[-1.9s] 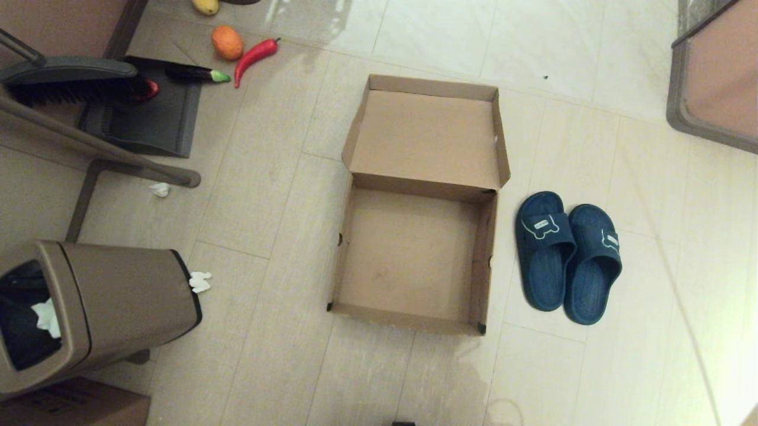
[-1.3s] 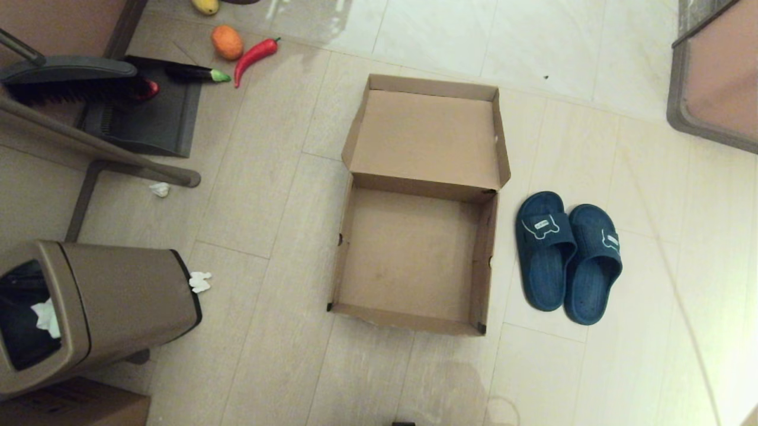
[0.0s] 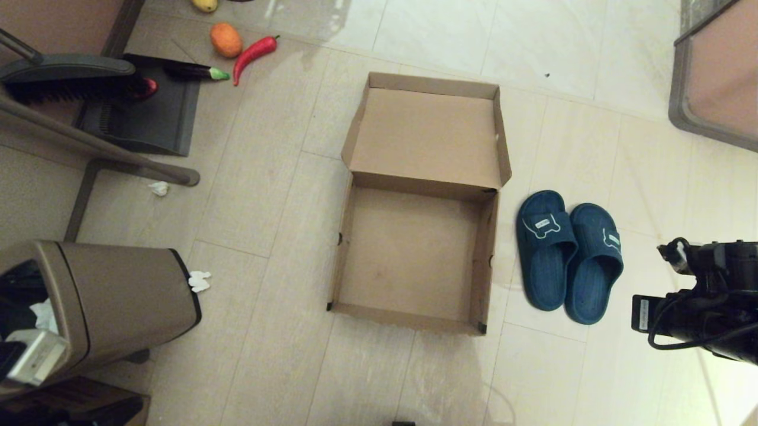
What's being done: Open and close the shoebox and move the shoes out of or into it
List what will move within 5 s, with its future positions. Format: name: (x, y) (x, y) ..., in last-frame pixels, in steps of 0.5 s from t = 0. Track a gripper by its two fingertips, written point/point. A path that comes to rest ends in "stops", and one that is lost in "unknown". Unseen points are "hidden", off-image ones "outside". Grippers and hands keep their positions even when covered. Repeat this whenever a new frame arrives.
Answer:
blue slipper: (545, 250) (545, 250) (545, 250) (545, 250) (545, 250) (545, 250) (546, 251) (549, 254) (557, 251) (540, 245) (460, 259)
blue slipper: (593, 263) (593, 263) (593, 263) (593, 263) (593, 263) (595, 263) (599, 264) (600, 269) (609, 268) (601, 262) (520, 272)
robot's left gripper: (129, 402)/(132, 402) (113, 411)/(115, 411) outside outside outside stops
robot's right gripper: (634, 301)/(637, 302) (609, 279)/(611, 279) (589, 277)/(591, 277) (578, 270)/(606, 274) (565, 263)/(603, 268) (555, 244)/(595, 248) (558, 236)/(589, 239) (566, 241)/(578, 242) (583, 240)/(594, 241) (567, 218)/(578, 218) (478, 248)/(488, 247)

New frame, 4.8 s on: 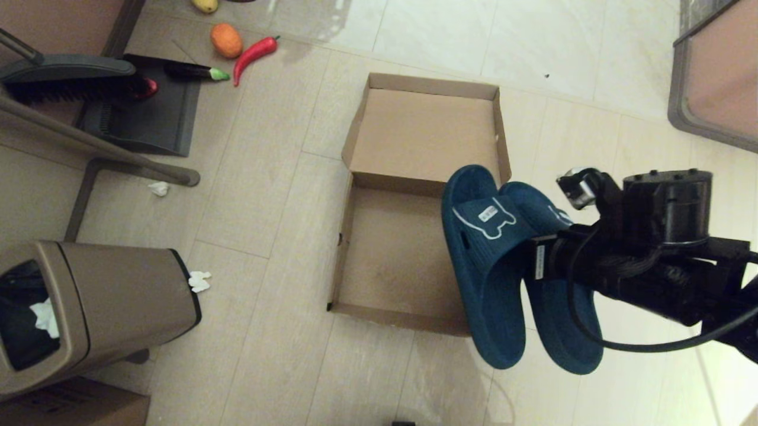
blue slipper: (488, 263) (418, 254) (399, 248) (401, 237) (409, 229) (407, 226) stops
blue slipper: (551, 276) (474, 267) (451, 262) (448, 251) (460, 246) (455, 243) stops
robot's right gripper: (511, 236)/(521, 234) (441, 236)/(450, 235) (421, 230)/(430, 230) (423, 218)/(431, 218) (414, 216)/(442, 217) (408, 222)/(447, 222) (401, 246)/(442, 244) (399, 265)/(442, 264) (419, 276)/(453, 278) (450, 289)/(452, 289) (472, 301)/(473, 301)

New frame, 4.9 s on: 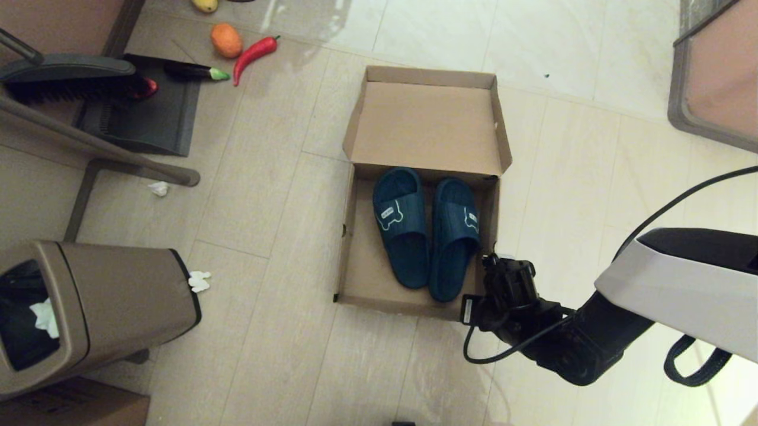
cardboard shoebox: (423, 194) (423, 195) (432, 211) (443, 227) (443, 227) (443, 227) (447, 235) (450, 244) stops
blue slipper: (403, 227) (403, 228) (413, 243) (422, 259) (422, 259) (422, 259) (425, 267) (427, 276) (426, 277) (421, 278) (417, 280)
blue slipper: (455, 239) (456, 240) (467, 253) (475, 269) (475, 269) (475, 269) (477, 277) (479, 287) stops
robot's right gripper: (470, 298)/(472, 298) (474, 310)/(476, 310) (493, 323)/(494, 323) (515, 350)/(517, 350) (515, 339)/(517, 339) (488, 317)/(490, 317) (493, 345)/(495, 344) (513, 374)/(514, 374) (463, 279)/(464, 279) (431, 227)/(433, 227) (418, 234)/(419, 234)

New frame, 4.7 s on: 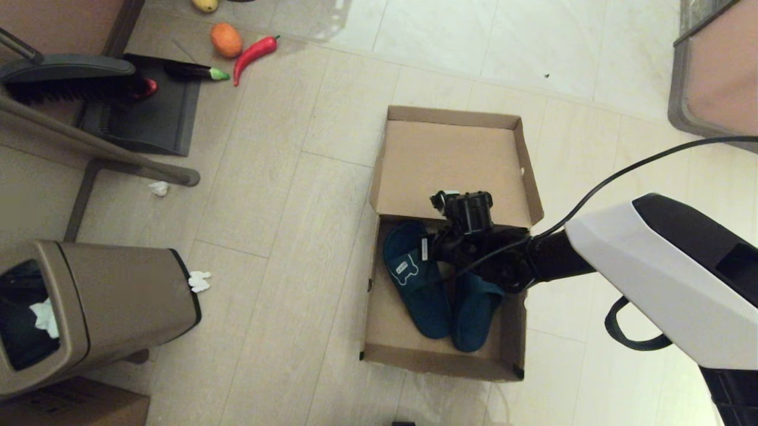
robot's left gripper: outside outside outside outside outside outside (1, 343)/(4, 343) (103, 284)/(105, 284) (146, 295)/(148, 295) (194, 282)/(196, 282) (214, 263)/(216, 263)
robot's right gripper: (424, 236)/(425, 236) (410, 241)/(412, 241) (421, 259)/(423, 259) (462, 259)/(464, 259) (473, 255)/(474, 255) (477, 250)/(478, 250) (523, 216)/(524, 217) (589, 203)/(591, 203) (627, 199)/(629, 200) (623, 207)/(625, 208) (650, 203)/(652, 203)

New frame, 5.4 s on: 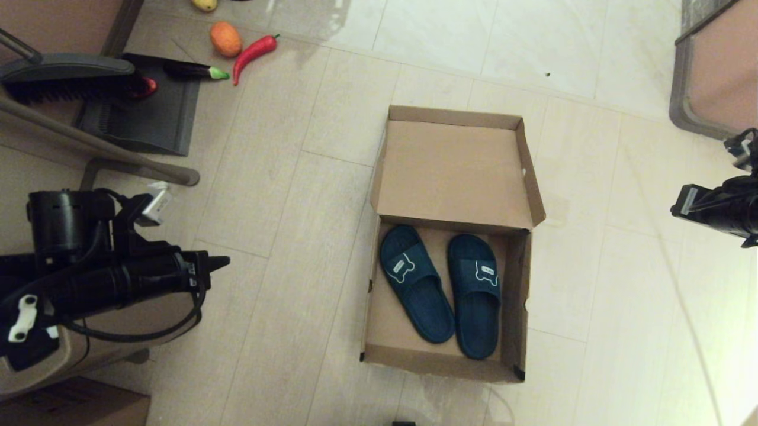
robot's left gripper: (219, 266)/(221, 266) (228, 258)/(229, 259) (249, 238)/(251, 238) (287, 195)/(289, 195) (314, 176)/(315, 176) (345, 193)/(346, 192) (354, 198)/(355, 198) (352, 201)/(353, 201) (352, 206)/(352, 206) (347, 236)/(348, 235) (340, 229)/(341, 228)
robot's right gripper: (674, 207)/(676, 207) (688, 208)/(690, 209) (679, 203)/(681, 203) (631, 179)/(632, 180) (582, 188)/(582, 189) (551, 189)/(552, 190) (540, 207)/(540, 208) (525, 215)/(525, 217) (518, 224)/(519, 225) (517, 235)/(517, 237) (520, 235)/(521, 236)

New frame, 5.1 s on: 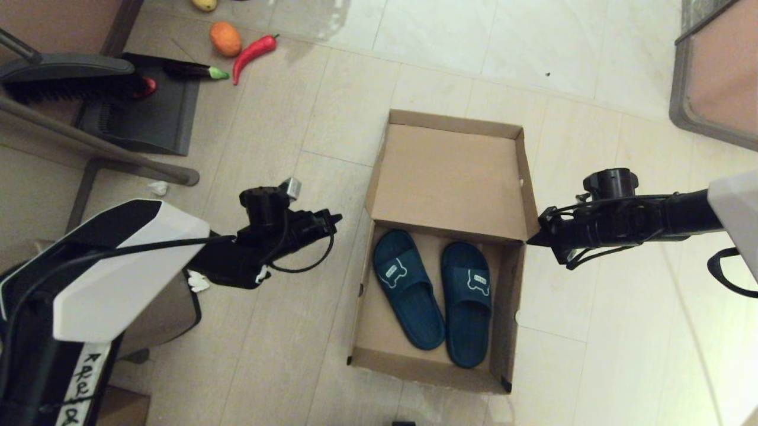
cardboard shoebox: (444, 252) (437, 253) (432, 254) (432, 254) (433, 256) (435, 261) (439, 266) (443, 268) (447, 269) (450, 263) (451, 259)
blue slipper: (407, 289) (403, 290) (400, 291) (400, 291) (401, 293) (404, 299) (409, 305) (412, 307) (417, 311) stops
blue slipper: (467, 303) (462, 304) (458, 304) (458, 304) (459, 305) (463, 309) (468, 312) (472, 313) (476, 316) stops
robot's left gripper: (340, 221)/(341, 221) (352, 198)/(353, 197) (358, 208)/(358, 207) (359, 213)/(360, 213) (364, 210)/(365, 209) (367, 236)/(368, 235) (370, 241)/(370, 241) (370, 245)/(371, 245) (379, 254)/(380, 253) (382, 253)/(383, 253) (385, 254)/(386, 254)
robot's right gripper: (520, 234)/(521, 236) (511, 234)/(512, 235) (505, 234)/(506, 235) (504, 234)/(505, 235) (504, 234)/(505, 235) (505, 235)/(505, 237) (522, 238)/(523, 239) (524, 209)/(525, 210) (519, 198)/(519, 199) (511, 193)/(511, 194) (514, 185)/(514, 187)

